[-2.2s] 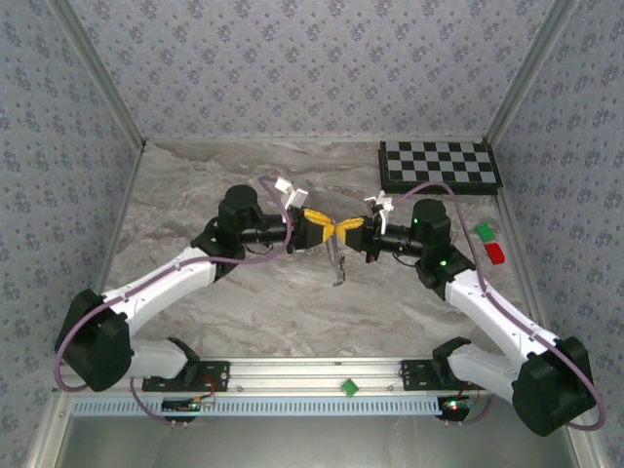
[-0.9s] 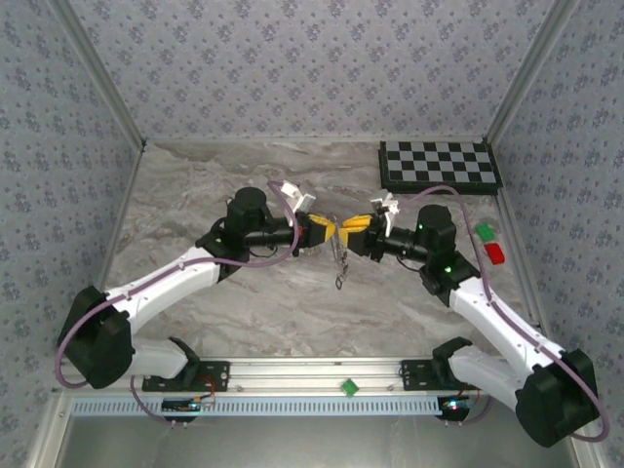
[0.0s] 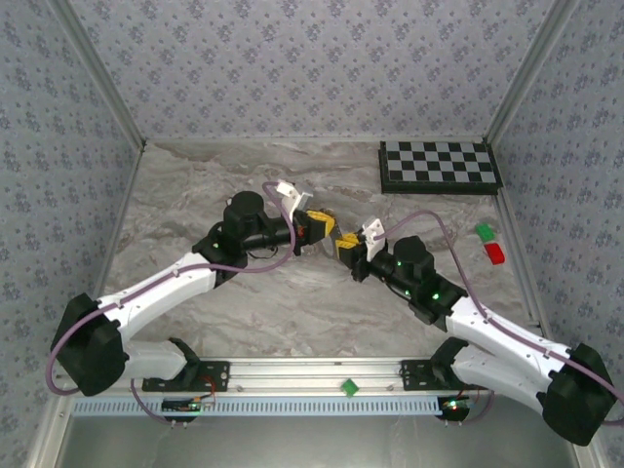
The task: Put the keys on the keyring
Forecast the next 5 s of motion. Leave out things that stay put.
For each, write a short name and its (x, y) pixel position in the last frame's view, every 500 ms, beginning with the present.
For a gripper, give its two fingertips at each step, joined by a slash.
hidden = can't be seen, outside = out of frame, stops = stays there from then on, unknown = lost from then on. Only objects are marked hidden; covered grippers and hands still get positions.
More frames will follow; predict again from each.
robot's left gripper: (332, 220)/(332, 220) (333, 220)/(333, 220) (332, 222)/(332, 222) (331, 217)/(331, 217) (328, 210)/(328, 210) (328, 200)/(328, 200) (327, 200)/(327, 200) (324, 198)/(329, 205) (306, 204)/(312, 212) (312, 213)/(316, 218) (321, 211)/(323, 215)
robot's right gripper: (337, 242)/(339, 240) (339, 243)/(339, 243) (334, 247)/(335, 246) (340, 239)/(351, 231) (349, 201)/(354, 198) (335, 199)/(337, 195) (333, 200)/(333, 200) (332, 214)/(332, 214) (327, 223)/(327, 223) (337, 220)/(337, 220) (331, 214)/(331, 214)

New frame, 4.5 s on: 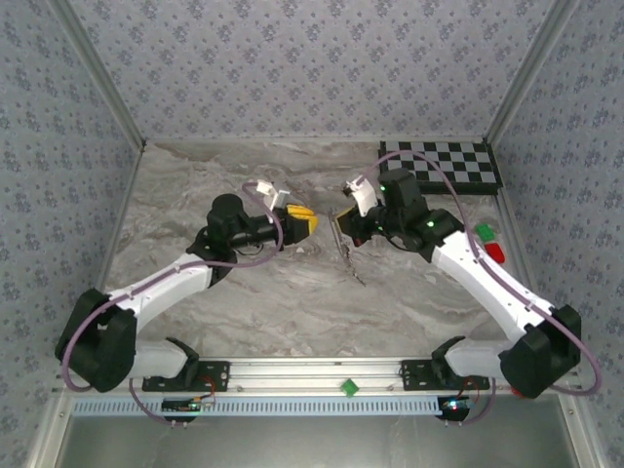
metal keyring with keys and tag: (342, 243) (334, 241) (331, 241) (329, 243) (327, 245) (329, 243) (325, 241) (317, 242) (327, 239) stops
robot's left gripper: (312, 213)/(316, 218) (321, 212)/(323, 215) stops
robot's right gripper: (337, 220)/(337, 220) (331, 214)/(331, 214) (331, 214)/(331, 214) (329, 216)/(329, 216) (329, 218)/(329, 217) (332, 223)/(334, 220) (323, 231)/(323, 230) (325, 229)/(326, 227) (329, 232)/(333, 227) (328, 229)/(331, 226) (336, 218)/(340, 215)

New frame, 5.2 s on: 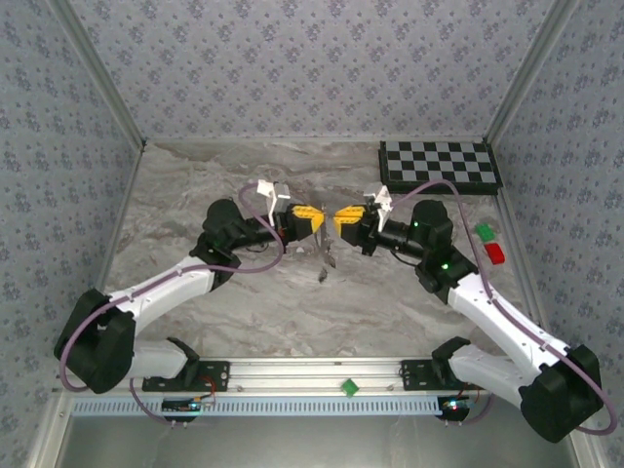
metal keyring with keys and tag: (324, 241) (317, 209) (320, 211) (323, 213) (323, 214) (319, 214) (317, 215) (319, 220) (323, 223) (331, 216) (338, 229)
robot's left gripper: (322, 214)/(322, 214) (315, 185)/(316, 185) (316, 178)/(316, 178) (317, 183)/(317, 183) (317, 187)/(317, 187) (318, 190)/(318, 190) (316, 191)/(316, 191) (311, 183)/(315, 196) (296, 184)/(302, 195) (297, 190)/(304, 201) (317, 213)/(321, 222)
robot's right gripper: (335, 219)/(338, 215) (332, 196)/(335, 189) (326, 192)/(329, 185) (321, 196)/(323, 190) (327, 196)/(329, 190) (324, 196)/(325, 191) (320, 196)/(320, 196) (316, 206)/(316, 206) (327, 206)/(327, 206) (343, 204)/(343, 204) (350, 215)/(350, 215)

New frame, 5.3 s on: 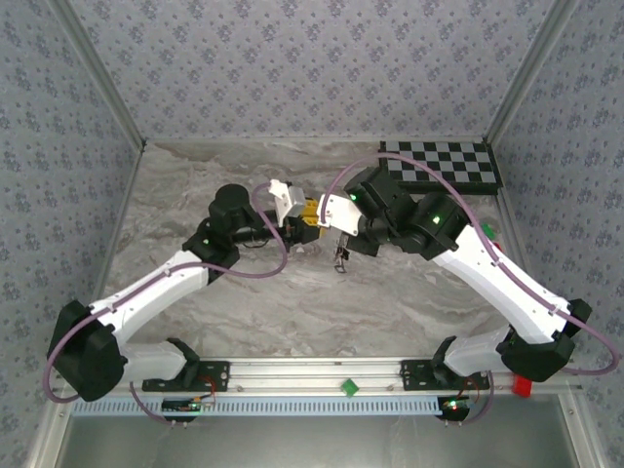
metal keyring with keys and tag: (342, 237) (342, 243) (341, 244) (340, 244) (340, 244) (343, 245) (343, 246) (346, 237) (339, 223) (333, 220) (327, 216)
robot's left gripper: (326, 211)/(329, 220) (337, 222)/(338, 231) (340, 222)/(341, 229) (337, 221)/(338, 227) (334, 218)/(335, 225) (340, 225)/(341, 231) (344, 229)/(344, 229) (345, 221)/(345, 221) (339, 197)/(339, 197) (322, 184)/(322, 184) (318, 185)/(318, 185)
robot's right gripper: (349, 224)/(349, 224) (350, 228)/(350, 228) (351, 229)/(351, 229) (349, 230)/(349, 230) (349, 230)/(349, 230) (348, 230)/(348, 230) (348, 230)/(348, 230) (354, 231)/(361, 220) (353, 219)/(362, 211) (338, 191)/(349, 181) (329, 187)/(334, 180)

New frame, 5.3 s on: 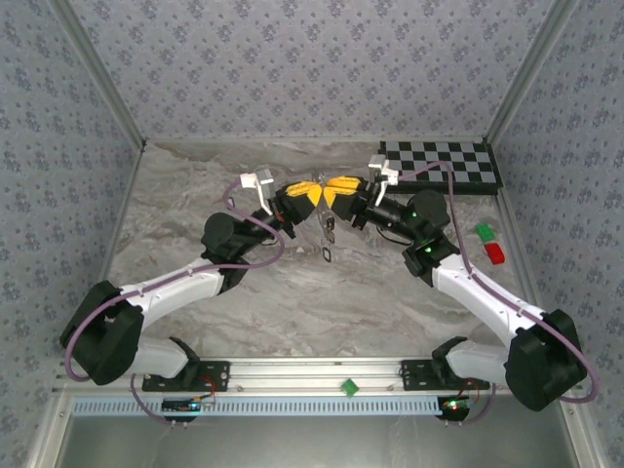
metal keyring with keys and tag: (324, 214) (319, 216) (321, 217) (323, 226) (323, 235) (322, 238) (323, 235) (322, 226) (308, 214) (283, 199) (261, 187)
robot's left gripper: (318, 185)/(318, 185) (319, 186)/(319, 186) (317, 185)/(321, 192) (313, 191)/(318, 200) (314, 202)/(319, 210) (317, 209)/(320, 215) (320, 209)/(320, 209) (317, 198)/(317, 198) (292, 187)/(293, 187) (255, 169)/(255, 169) (248, 168)/(248, 168)
robot's right gripper: (326, 189)/(329, 184) (324, 189)/(324, 189) (324, 193)/(324, 193) (329, 203)/(329, 203) (328, 212)/(328, 212) (324, 217)/(324, 217) (325, 217)/(328, 212) (337, 204)/(340, 200) (337, 193)/(337, 193) (280, 182)/(280, 182) (244, 184)/(244, 184)

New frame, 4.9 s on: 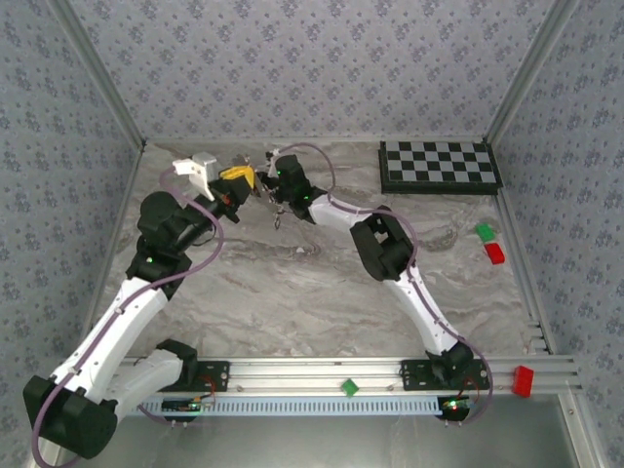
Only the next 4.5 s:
metal keyring with keys and tag: (261, 187) (257, 188) (253, 190) (280, 204) (306, 218) (308, 218) (308, 217) (310, 218) (327, 220) (339, 227)
robot's left gripper: (249, 169)/(249, 169) (246, 168)/(246, 168) (247, 168)/(247, 168) (266, 173)/(266, 173) (296, 190)/(296, 190) (299, 193)/(299, 193) (299, 193)/(299, 193) (294, 188)/(298, 193) (240, 176)/(254, 173) (223, 200)/(237, 192)
robot's right gripper: (247, 181)/(247, 181) (234, 191)/(234, 191) (256, 202)/(256, 202) (326, 171)/(327, 171) (329, 170)/(336, 165) (308, 194)/(313, 187) (304, 194)/(304, 194) (313, 195)/(313, 195) (336, 203)/(336, 203) (346, 210)/(346, 210)

